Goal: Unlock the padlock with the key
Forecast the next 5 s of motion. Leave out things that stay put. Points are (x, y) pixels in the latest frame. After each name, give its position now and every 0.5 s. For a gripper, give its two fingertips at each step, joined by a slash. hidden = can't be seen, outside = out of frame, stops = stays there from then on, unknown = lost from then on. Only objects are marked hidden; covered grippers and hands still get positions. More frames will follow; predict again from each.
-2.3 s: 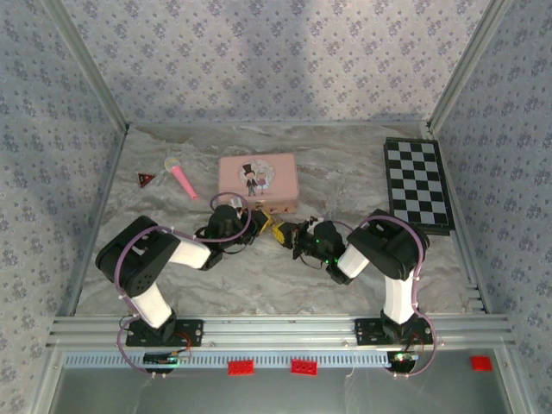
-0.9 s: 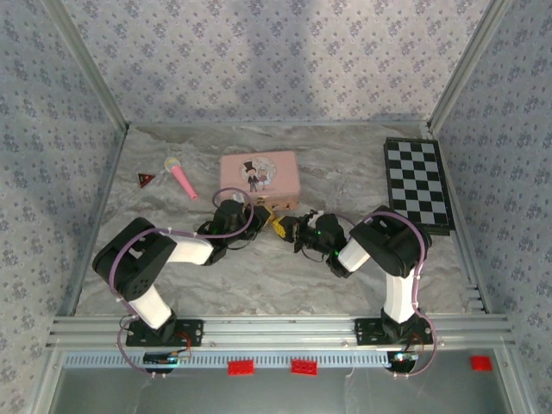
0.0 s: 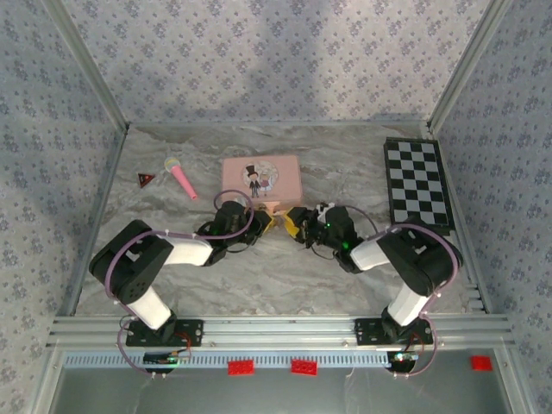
robot's left gripper: (271, 220)/(272, 218) (267, 223)/(268, 221) (265, 224)/(266, 222) (265, 224)/(266, 222) (265, 224)/(267, 222) (267, 224)/(268, 222) (267, 224)/(268, 223) (266, 224)/(267, 223) (266, 225)/(267, 222) (249, 220)/(257, 208) (219, 196)/(235, 184)
robot's right gripper: (284, 214)/(286, 223) (287, 223)/(294, 224) (282, 237)/(290, 229) (277, 239)/(282, 231) (273, 238)/(277, 232) (272, 233)/(275, 229) (272, 233)/(274, 231) (272, 232)/(272, 232) (273, 232)/(273, 232) (278, 234)/(278, 234) (278, 234)/(278, 234)

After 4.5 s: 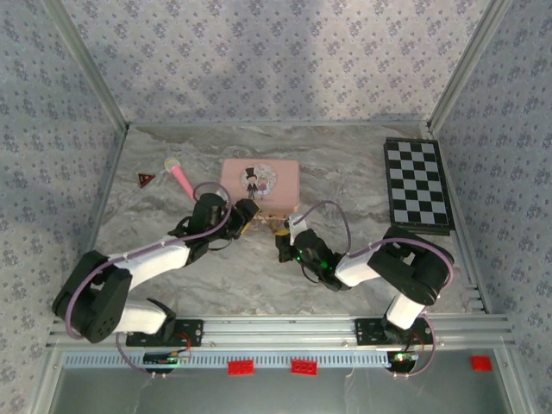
pink case: (260, 188) (260, 189) (260, 189) (260, 188) (267, 184) stops
brass padlock: (270, 224) (270, 225) (268, 226) (269, 225) (278, 222) (282, 220) (284, 221) (284, 221) (282, 221) stops
small silver key: (279, 233) (279, 234) (275, 235) (277, 235) (285, 232) (288, 231) (290, 231) (289, 233) (287, 233) (284, 232) (281, 232)
robot's left gripper: (249, 221)/(258, 208) (220, 197)/(236, 184) (214, 204)/(234, 193) (220, 207)/(239, 198) (230, 208)/(249, 200) (237, 210)/(255, 202) stops
robot's right gripper: (278, 234)/(278, 234) (278, 234)/(278, 234) (273, 235)/(274, 235) (275, 234)/(276, 234) (284, 231)/(285, 231) (287, 231)/(287, 231) (291, 232)/(291, 232) (292, 234)/(296, 235) (290, 222)/(298, 221) (282, 220)/(288, 219) (278, 219)/(284, 217)

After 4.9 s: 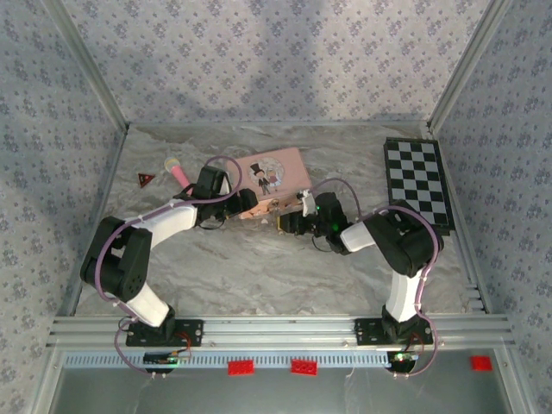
brass padlock: (279, 219) (279, 219) (278, 218) (278, 219) (277, 217) (279, 215) (282, 211) (284, 208) (285, 207) (286, 205) (290, 198)
small silver key: (281, 232) (280, 232) (279, 233) (279, 233) (273, 231) (275, 229) (277, 225) (280, 222) (281, 220) (282, 218) hidden
robot's left gripper: (237, 210)/(255, 202) (237, 210)/(255, 202) (237, 211)/(254, 202) (237, 211)/(254, 202) (242, 213)/(259, 204) (244, 214)/(261, 205) (240, 212)/(258, 202) (239, 209)/(257, 199) (237, 207)/(255, 197) (238, 206)/(255, 196) (243, 204)/(260, 193)
robot's right gripper: (278, 219)/(284, 218) (277, 218)/(282, 216) (276, 217)/(278, 217) (278, 217)/(279, 217) (279, 215)/(279, 215) (282, 212)/(282, 212) (284, 209)/(284, 209) (286, 207)/(286, 208) (288, 206)/(288, 206) (287, 205)/(287, 205) (292, 197)/(292, 197)

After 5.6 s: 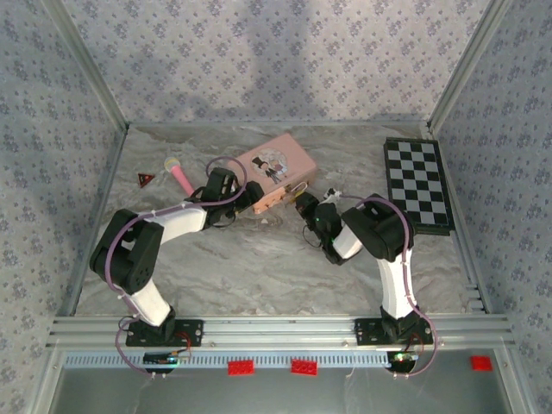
brass padlock: (298, 193) (302, 195) (289, 223) (275, 239) (264, 242) (258, 243) stops
small silver key: hidden (294, 206) (288, 237) (276, 253) (266, 256) (260, 254) stops
robot's left gripper: (242, 204)/(259, 192) (227, 209)/(246, 197) (197, 217)/(220, 208) (172, 217)/(198, 208) (173, 225)/(199, 217) (174, 229)/(200, 220) (174, 229)/(200, 221) (170, 218)/(198, 209) (164, 196)/(193, 187) (144, 209)/(175, 199) (149, 201)/(180, 197)
robot's right gripper: (300, 193)/(300, 193) (303, 197)/(304, 197) (292, 221)/(292, 221) (277, 238)/(277, 238) (262, 237)/(262, 237) (254, 237)/(254, 237) (253, 237)/(256, 237) (258, 226)/(265, 224) (319, 187)/(342, 175) (379, 194)/(408, 198) (378, 201)/(407, 204)

